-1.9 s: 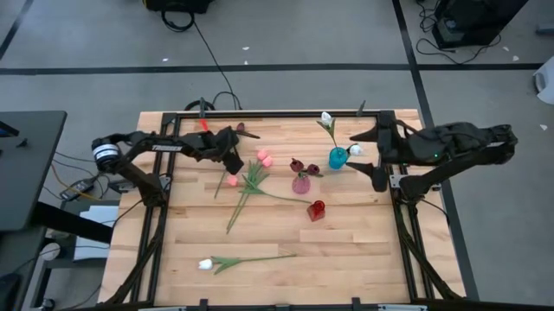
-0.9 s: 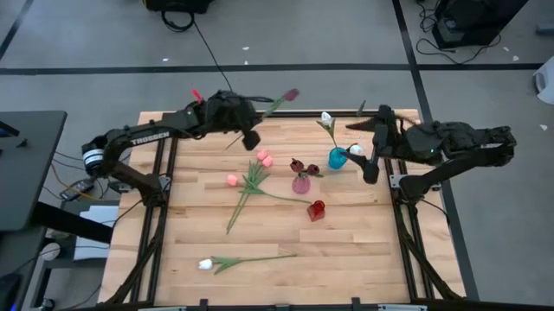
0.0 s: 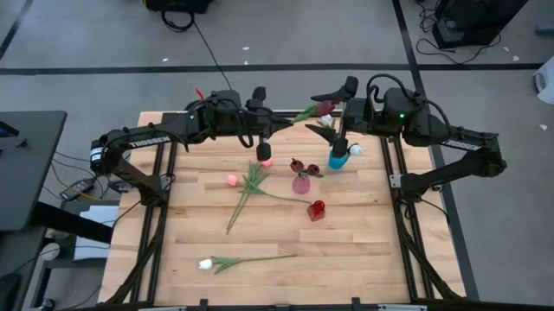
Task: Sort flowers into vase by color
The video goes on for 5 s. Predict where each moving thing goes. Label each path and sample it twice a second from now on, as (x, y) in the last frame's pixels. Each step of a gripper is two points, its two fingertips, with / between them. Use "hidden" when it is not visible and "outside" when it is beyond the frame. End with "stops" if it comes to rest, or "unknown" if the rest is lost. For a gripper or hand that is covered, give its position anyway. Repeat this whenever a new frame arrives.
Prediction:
dark red tulip: (300, 118) (300, 120) (302, 117) (342, 117) (336, 134) (329, 135) (322, 138) (323, 134) (324, 134) (323, 136) (314, 147)
robot's left gripper: (292, 123)/(292, 124) (293, 125)/(293, 126) (290, 121)/(291, 127) (278, 117)/(279, 129) (262, 129)/(265, 139) (256, 138)/(259, 148) stops
robot's right gripper: (307, 125)/(312, 98) (308, 118)/(310, 108) (312, 111)/(312, 110) (341, 113)/(342, 112) (338, 132)/(338, 130) (329, 131)/(329, 129) (319, 134)/(319, 133) (323, 125)/(324, 124) (323, 128)/(323, 127) (327, 128)/(327, 127) (310, 139)/(310, 137)

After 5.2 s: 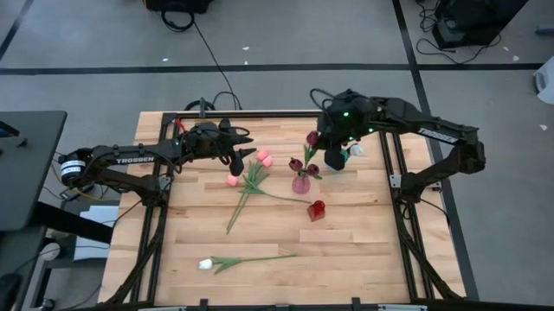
pink tulip: (261, 191) (261, 191) (261, 191) (261, 191) (261, 190) (253, 178) (262, 164) (276, 149) (289, 136) (293, 134) (286, 144)
robot's left gripper: (253, 141)/(256, 149) (251, 154)/(254, 162) (258, 182)/(260, 191) (261, 183)/(261, 192) (259, 190)/(259, 192) (249, 183)/(249, 184) (254, 194)/(254, 195) (280, 164)/(280, 165) (290, 132)/(291, 133) (292, 135)/(293, 136) (293, 135)/(293, 137)
robot's right gripper: (312, 148)/(312, 145) (332, 145)/(333, 134) (361, 120)/(364, 109) (361, 124)/(363, 113) (360, 130)/(362, 118) (360, 141)/(361, 129) (339, 166)/(339, 153) (339, 165)/(339, 150) (319, 150)/(320, 139) (299, 133)/(299, 127) (300, 128)/(300, 126)

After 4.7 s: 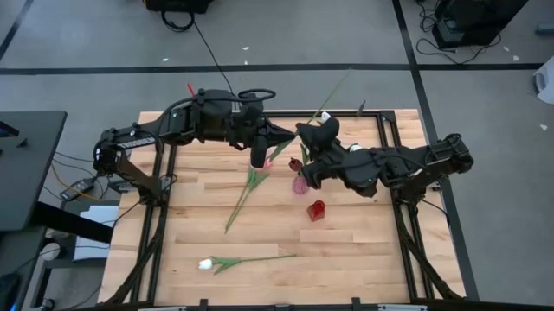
pink tulip: (293, 136) (280, 149) (298, 179) (315, 208) (328, 217) (329, 207) (321, 193) (314, 202) (306, 212) stops
robot's left gripper: (293, 135)/(293, 136) (292, 130)/(293, 136) (274, 130)/(276, 140) (270, 167)/(272, 176) (265, 184)/(267, 192) (260, 186)/(262, 194) (259, 185)/(261, 192) (257, 185)/(260, 192) (257, 185)/(260, 192) (250, 186)/(253, 192) (247, 190)/(252, 196)
robot's right gripper: (299, 129)/(299, 123) (299, 133)/(299, 132) (322, 168)/(322, 167) (328, 207)/(328, 205) (322, 220)/(322, 219) (323, 210)/(323, 208) (320, 201)/(320, 199) (317, 211)/(318, 198) (333, 211)/(331, 193) (345, 203)/(343, 185) (344, 196)/(344, 179)

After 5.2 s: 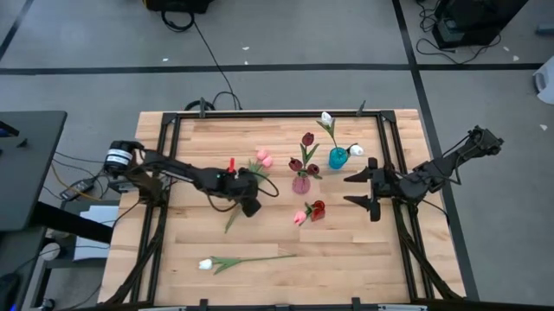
pink tulip: (251, 187) (254, 187) (255, 189) (254, 193) (254, 192) (258, 171) (288, 140) (306, 127) (309, 121) (309, 125) (310, 126)
pink tulip: (249, 181) (246, 175) (240, 173) stops
robot's left gripper: (248, 190)/(252, 195) (251, 192)/(252, 192) (252, 192)/(252, 193) (246, 195)/(250, 201) (249, 197)/(249, 198) (251, 176)/(251, 176) (280, 142)/(280, 142) (298, 134)/(298, 134) (303, 130)/(303, 130) stops
robot's right gripper: (344, 197)/(344, 180) (342, 200)/(342, 183) (341, 201)/(342, 183) (340, 201)/(341, 183) (340, 202)/(340, 184) (340, 202)/(340, 184) (340, 189)/(341, 170) (329, 162)/(333, 140) (309, 151)/(314, 128) (296, 140)/(298, 125) (297, 138)/(298, 127)

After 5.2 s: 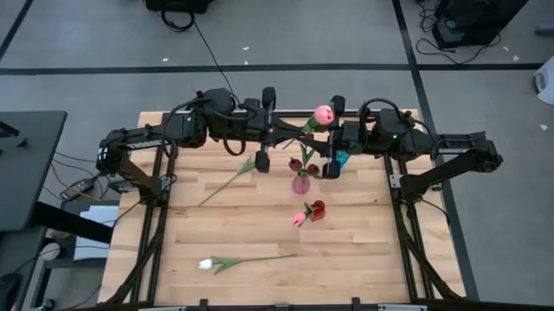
pink tulip: (310, 126) (304, 126) (308, 135) (309, 137) (309, 137) (312, 138) (319, 137) (339, 136) (365, 136) (371, 147) (346, 175)
robot's left gripper: (305, 133)/(305, 133) (298, 134)/(298, 135) (301, 141)/(301, 142) (300, 142)/(300, 142) (299, 142)/(299, 142) (301, 145)/(301, 145) (302, 141)/(302, 145) (285, 118)/(284, 134) (272, 118)/(272, 133) (276, 140)/(277, 154) (266, 152)/(266, 164)
robot's right gripper: (297, 136)/(298, 127) (317, 135)/(318, 127) (315, 146)/(316, 135) (312, 138)/(314, 129) (320, 137)/(322, 127) (312, 133)/(314, 122) (311, 129)/(311, 128) (336, 128)/(336, 127) (371, 97)/(371, 96) (366, 154)/(365, 153) (334, 180)/(334, 179)

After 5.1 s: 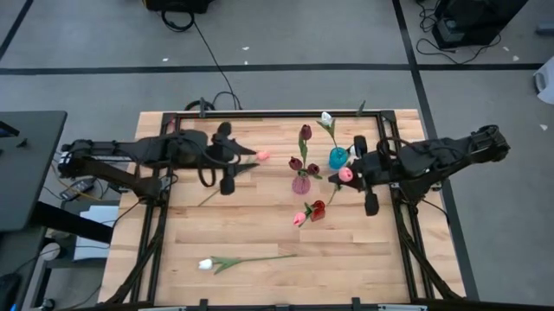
pink tulip: (339, 182) (338, 180) (334, 185) (329, 192) (334, 197) (338, 200) (342, 202) stops
pink tulip: (240, 173) (240, 173) (240, 173) (240, 173) (240, 173) (240, 173) (240, 173) (239, 172) (238, 152) (261, 127) (279, 116)
robot's left gripper: (257, 154)/(258, 164) (250, 166)/(251, 176) (251, 165)/(252, 174) (251, 168)/(253, 177) (248, 175)/(251, 182) (243, 168)/(248, 176) (250, 155)/(255, 163) (256, 162)/(256, 163) (254, 154)/(254, 154) (273, 107)/(273, 108) (298, 104)/(298, 105)
robot's right gripper: (330, 180)/(330, 179) (324, 180)/(324, 179) (327, 178)/(327, 177) (319, 190)/(319, 189) (326, 206)/(325, 195) (340, 196)/(338, 176) (352, 180)/(350, 159) (349, 175)/(348, 154) (347, 170)/(348, 149) (324, 152)/(326, 131) (306, 132)/(308, 113)

